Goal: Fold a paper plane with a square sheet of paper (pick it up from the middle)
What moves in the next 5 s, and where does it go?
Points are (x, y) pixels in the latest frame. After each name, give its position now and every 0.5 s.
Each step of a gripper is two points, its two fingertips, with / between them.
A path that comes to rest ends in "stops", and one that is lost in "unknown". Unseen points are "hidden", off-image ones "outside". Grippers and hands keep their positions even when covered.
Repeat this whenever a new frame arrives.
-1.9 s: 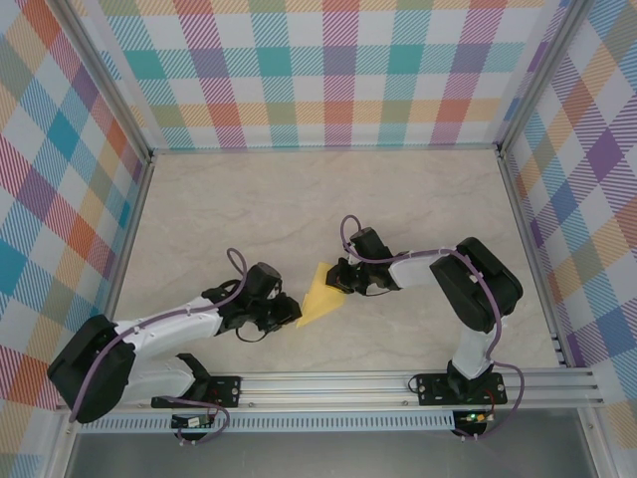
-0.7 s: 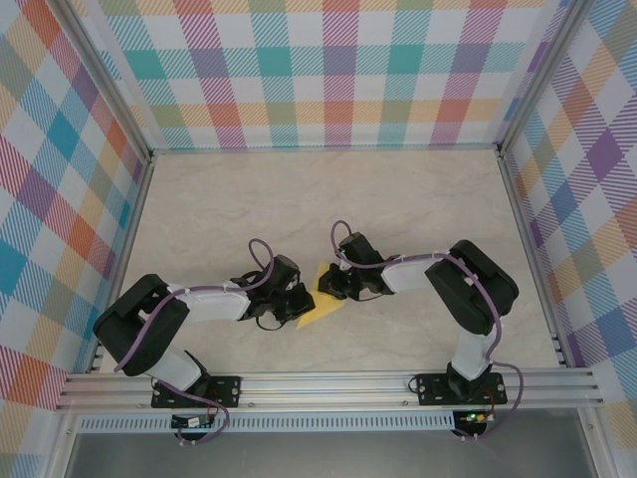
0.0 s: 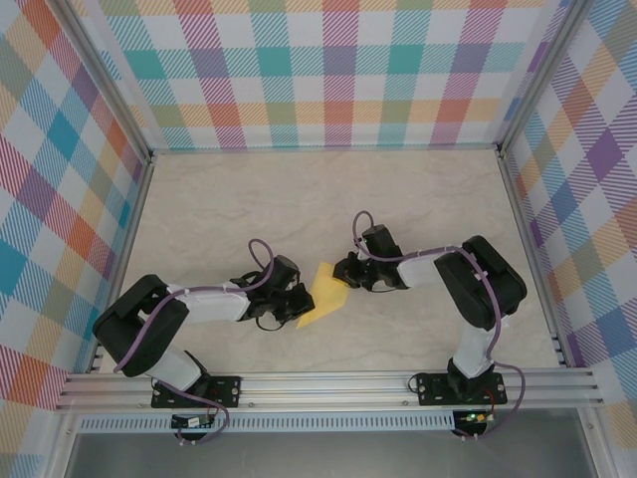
robot's left gripper: (310, 308)/(311, 308) (310, 309)/(312, 308) (312, 310)/(313, 309) (314, 305)/(321, 301) (302, 298)/(314, 294) (303, 299)/(316, 296) (305, 300)/(317, 298) (305, 301)/(315, 299) stops
robot's right gripper: (334, 275)/(335, 276) (348, 264)/(350, 265) (356, 250)/(362, 254) (355, 277)/(366, 285) (343, 293)/(355, 302) (339, 292)/(351, 300) (339, 293)/(349, 301) (332, 290)/(342, 297) (324, 279)/(336, 287) stops

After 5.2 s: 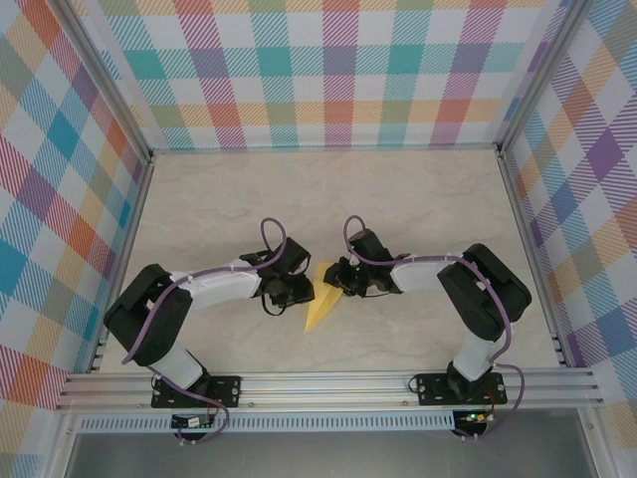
yellow folded paper: (323, 292) (335, 280) (370, 278) (316, 291) (316, 291) (320, 293) (325, 296) stops
robot's left gripper: (300, 299)/(309, 297) (277, 288)/(287, 284) (248, 291)/(259, 285) (236, 293)/(249, 285) (241, 295)/(256, 287) (261, 301)/(277, 294) (275, 301)/(291, 294) (287, 300)/(303, 293) (293, 297)/(308, 290) stops
robot's right gripper: (324, 282)/(330, 286) (330, 262)/(332, 262) (362, 256)/(365, 255) (299, 289)/(316, 284) (313, 263)/(323, 265) (311, 275)/(317, 278) (328, 280)/(334, 285) (334, 277)/(338, 279) (333, 298)/(336, 299) (340, 307)/(344, 309) (340, 307)/(343, 309)

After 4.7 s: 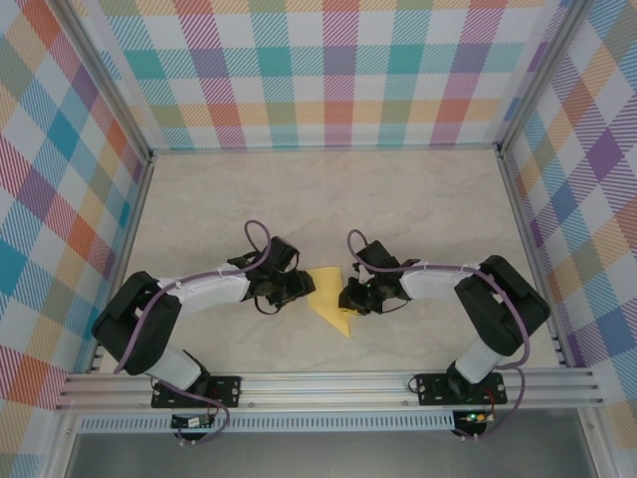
robot's left gripper: (294, 297)/(310, 290) (299, 297)/(314, 289) (302, 296)/(316, 288) (307, 295)/(319, 287) (308, 297)/(319, 287) (309, 296)/(318, 286) (314, 288)/(320, 281) (317, 282)/(317, 282) (309, 283)/(309, 283) (310, 280)/(313, 278) (314, 277)/(317, 274)
robot's right gripper: (340, 307)/(344, 309) (340, 307)/(343, 309) (340, 307)/(343, 309) (340, 307)/(343, 309) (340, 307)/(343, 308) (340, 306)/(343, 308) (340, 305)/(343, 307) (339, 303)/(344, 306) (344, 283)/(354, 288) (335, 294)/(351, 292) (324, 316)/(338, 304)

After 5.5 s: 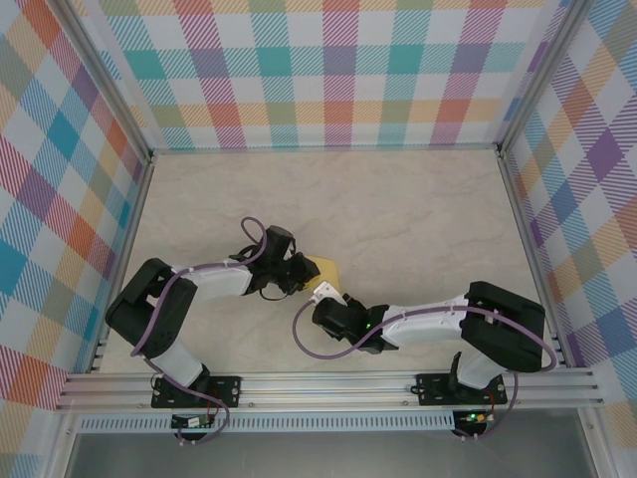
robot's left gripper: (315, 277)/(318, 275) (315, 278)/(318, 275) (309, 281)/(316, 275) (290, 278)/(306, 266) (288, 278)/(304, 266) (287, 281)/(303, 269) (288, 286)/(306, 272) (298, 283)/(309, 275) (296, 285)/(303, 279) (295, 285)/(304, 278) (285, 279)/(299, 268)
robot's right gripper: (328, 313)/(339, 303) (331, 312)/(338, 305) (334, 310)/(336, 308) (332, 307)/(333, 306) (332, 307)/(333, 306) (329, 307)/(330, 306) (326, 309)/(329, 308) (326, 309)/(329, 308) (323, 308)/(327, 306) (324, 310)/(326, 309) (320, 312)/(324, 311)

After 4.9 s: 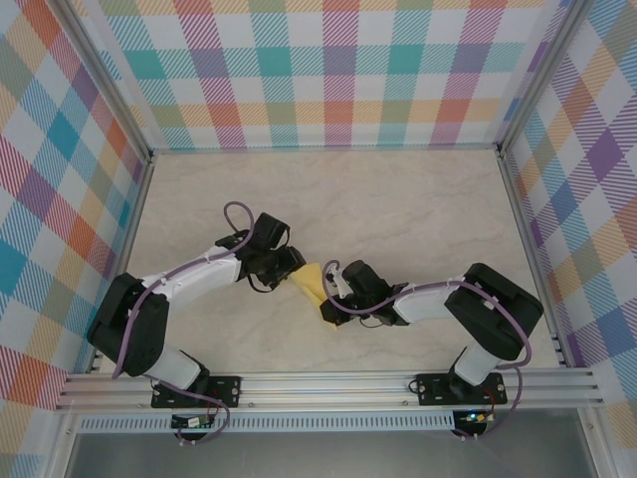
robot's left gripper: (285, 276)/(299, 265) (292, 287)/(299, 283) (296, 282)/(299, 280) (297, 281)/(298, 281) (298, 281)/(299, 280) (298, 281)/(299, 281) (298, 281)/(299, 281) (293, 283)/(299, 279) (275, 271)/(289, 261) (276, 281)/(286, 274) (286, 286)/(294, 280)

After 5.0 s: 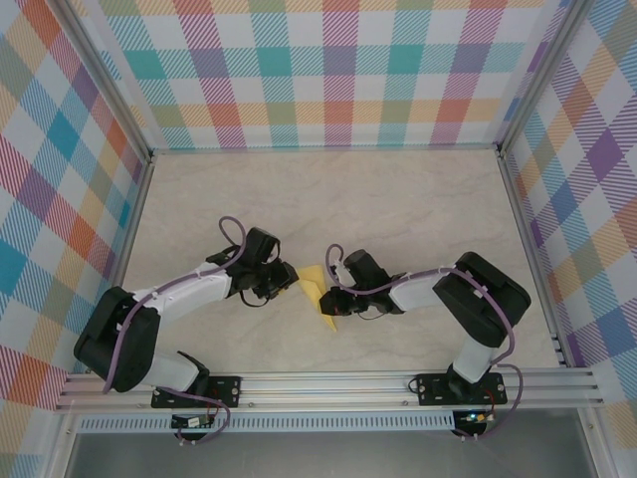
robot's left gripper: (286, 286)/(294, 280) (301, 285)/(307, 279) (312, 290)/(319, 284) (313, 291)/(320, 286) (312, 292)/(319, 287) (306, 272)/(316, 265) (308, 281)/(319, 274) (316, 291)/(329, 284) stops

